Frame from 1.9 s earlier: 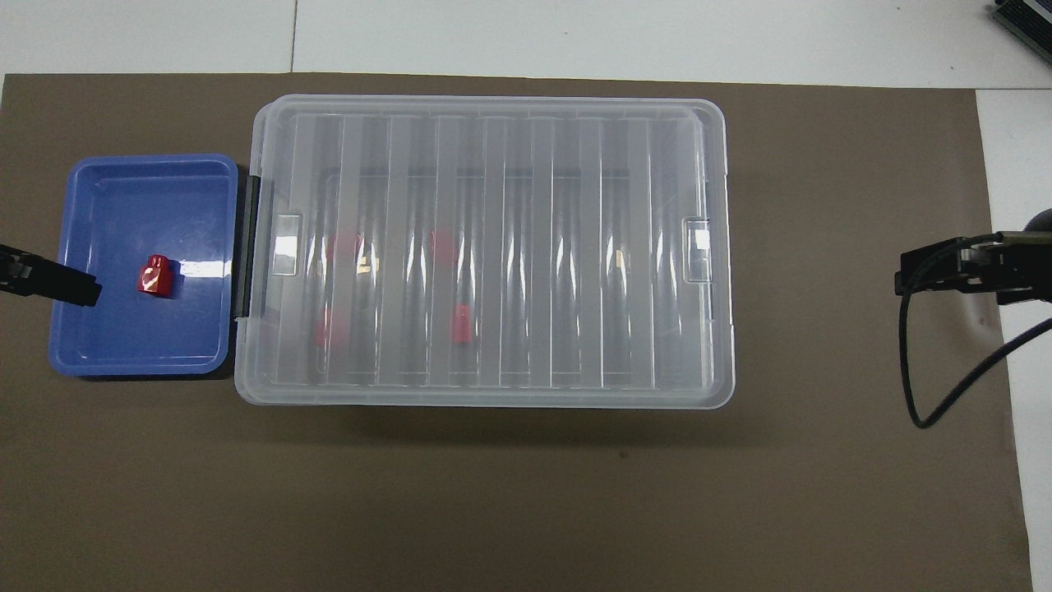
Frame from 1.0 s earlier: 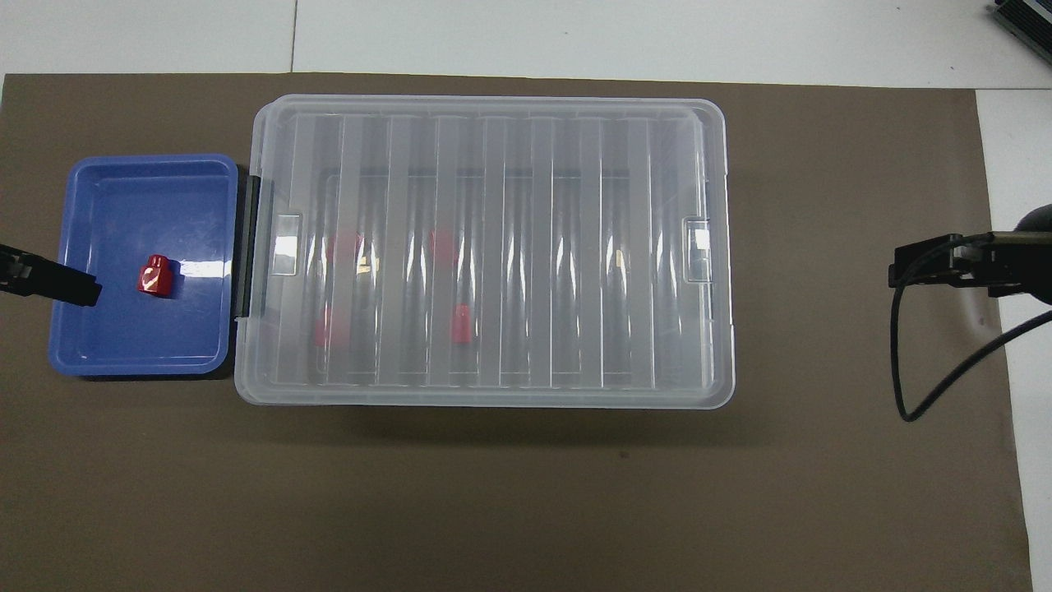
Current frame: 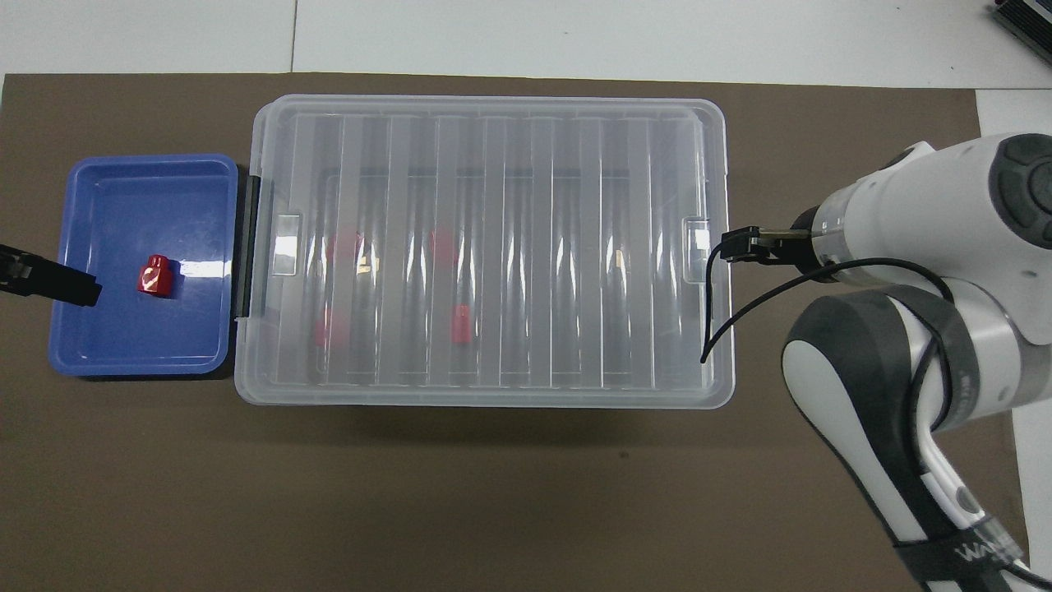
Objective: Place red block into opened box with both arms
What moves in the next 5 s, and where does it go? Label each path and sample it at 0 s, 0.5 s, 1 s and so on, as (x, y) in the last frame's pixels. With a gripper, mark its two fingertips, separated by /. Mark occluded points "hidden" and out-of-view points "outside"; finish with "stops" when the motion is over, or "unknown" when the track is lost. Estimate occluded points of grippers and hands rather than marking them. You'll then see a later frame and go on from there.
clear ribbed plastic lid: (487, 250) (487, 250) (487, 250) (544, 251) (594, 252) (618, 252) (641, 253) stops
robot's left gripper: (85, 292)/outside (85, 292)/outside (85, 292)/outside (85, 292)/outside (85, 292)/outside (86, 293)/outside (84, 286)/outside (91, 266)/(10, 257) (126, 255)/(54, 251) (148, 279)/(84, 280) (167, 283)/(105, 283)
robot's right gripper: (811, 261)/(739, 254) (773, 260)/(705, 256) (785, 267)/(716, 263) (829, 263)/(760, 267) (881, 256)/(814, 273) (909, 251)/(844, 275) (923, 247)/(860, 276) (933, 248)/(867, 276) (950, 264)/(875, 281) (946, 281)/(868, 278) (979, 290)/(892, 277)

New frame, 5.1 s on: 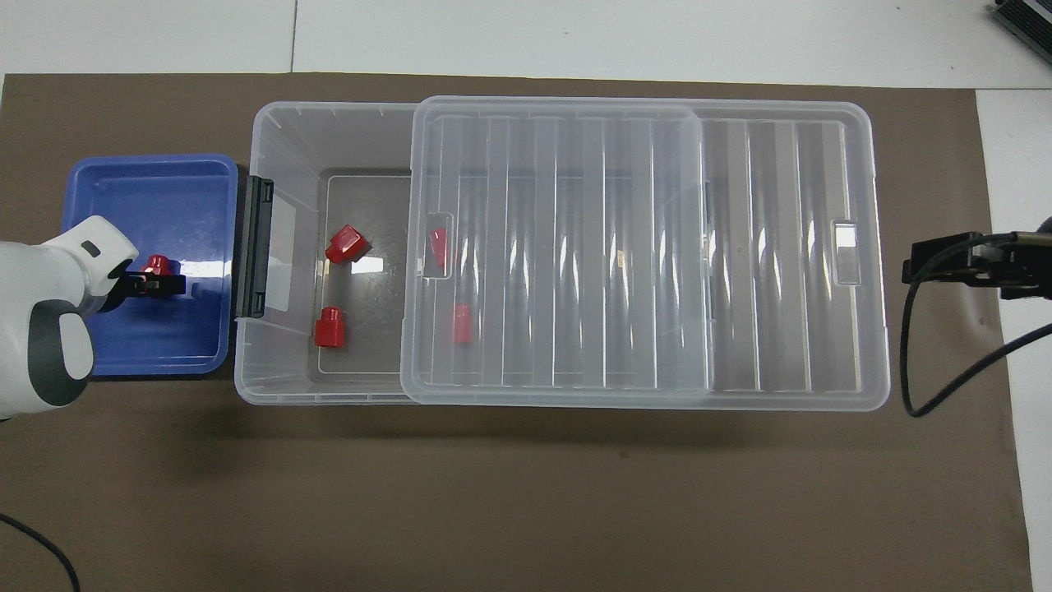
red block: (156, 276) (156, 276) (141, 273) (126, 244) (235, 241) (312, 280) (351, 294) (361, 289) (371, 288) hidden hidden
robot's left gripper: (173, 281)/(112, 281) (170, 278)/(135, 278) (153, 277)/(131, 277) (96, 238)/(71, 243) (243, 226)/(219, 241) (325, 266)/(303, 280) (365, 287)/(346, 300) (363, 277)/(343, 289) (374, 280)/(355, 290) (386, 286)/(368, 296) (387, 295)/(368, 304)
robot's right gripper: (1001, 287)/(908, 273) (985, 264)/(891, 248) (1017, 290)/(921, 269) (1022, 292)/(925, 270) (1026, 292)/(928, 271) (1025, 293)/(928, 271) (1025, 293)/(928, 271) (1025, 293)/(928, 271) (1042, 294)/(944, 270) (1050, 296)/(953, 273) outside/(957, 269)

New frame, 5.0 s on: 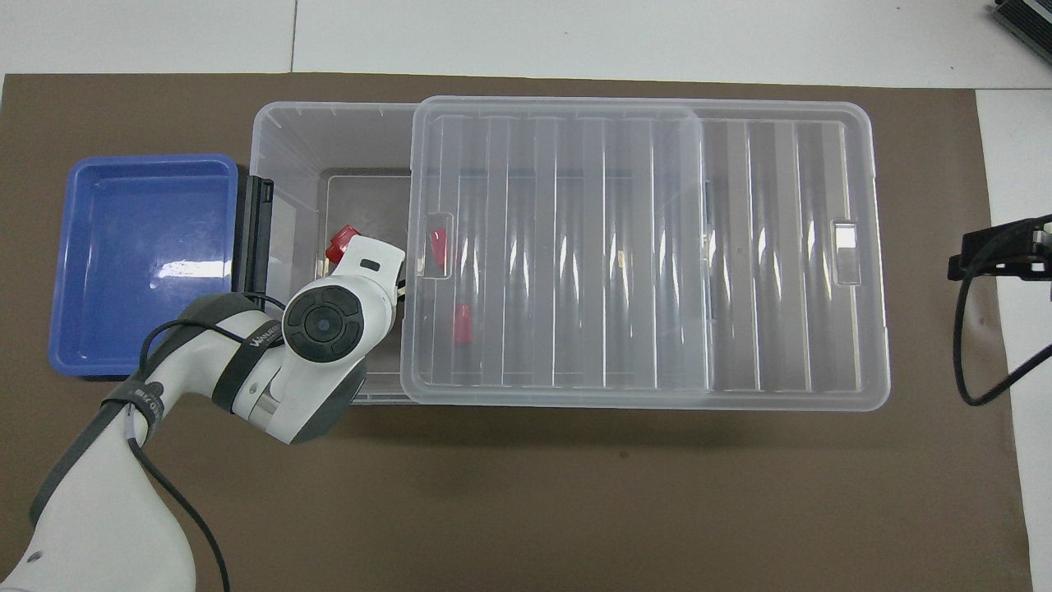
clear ribbed plastic lid: (644, 253) (644, 253) (644, 253) (644, 253) (644, 253) (633, 252) (577, 252) (533, 250) (495, 250) (485, 250) (485, 250)
robot's left gripper: (387, 295)/(368, 304) (388, 293)/(366, 303) (391, 287)/(362, 302) (369, 273)/(339, 287) (332, 270)/(299, 280) (186, 248)/(142, 254) (58, 249)/outside (64, 258)/outside (137, 287)/(49, 249) (139, 286)/(48, 260) (137, 284)/(44, 262)
robot's right gripper: outside/(956, 270) outside/(972, 251) (1016, 253)/(988, 249) (980, 246)/(979, 246) (929, 244)/(929, 243) (879, 231)/(879, 231) (819, 228)/(819, 228) (769, 233)/(768, 233) (736, 239)/(735, 239) (736, 236)/(736, 236) (825, 246)/(809, 246)

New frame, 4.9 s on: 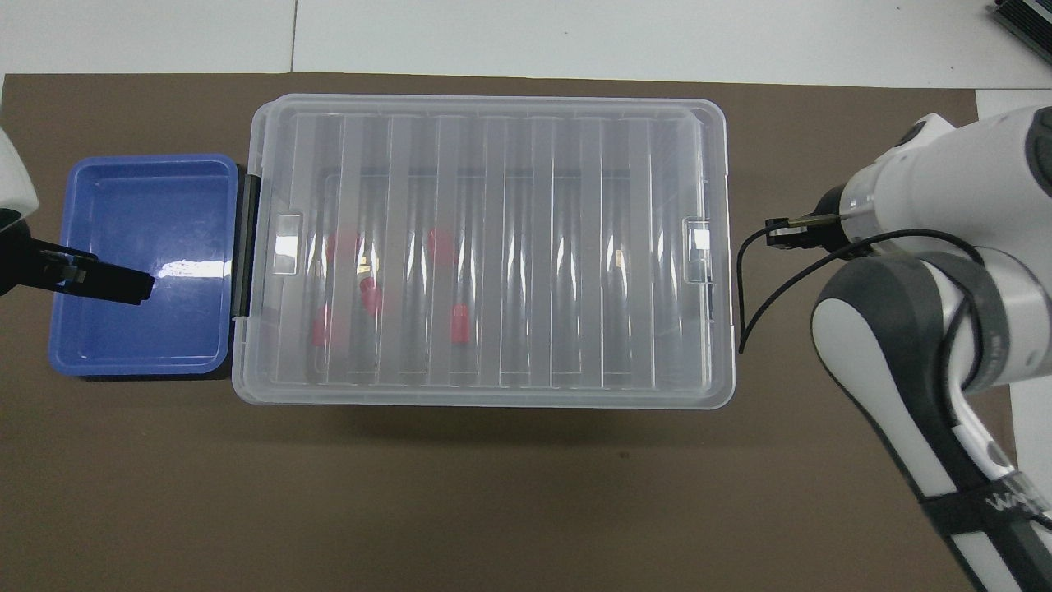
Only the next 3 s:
robot's left gripper: (138, 284)/(45, 262) (160, 282)/(69, 258) stops
robot's right gripper: (800, 242)/(794, 242) (929, 268)/(859, 260) (1018, 267)/(919, 254) (1014, 277)/(917, 264) (1002, 284)/(906, 274) stops

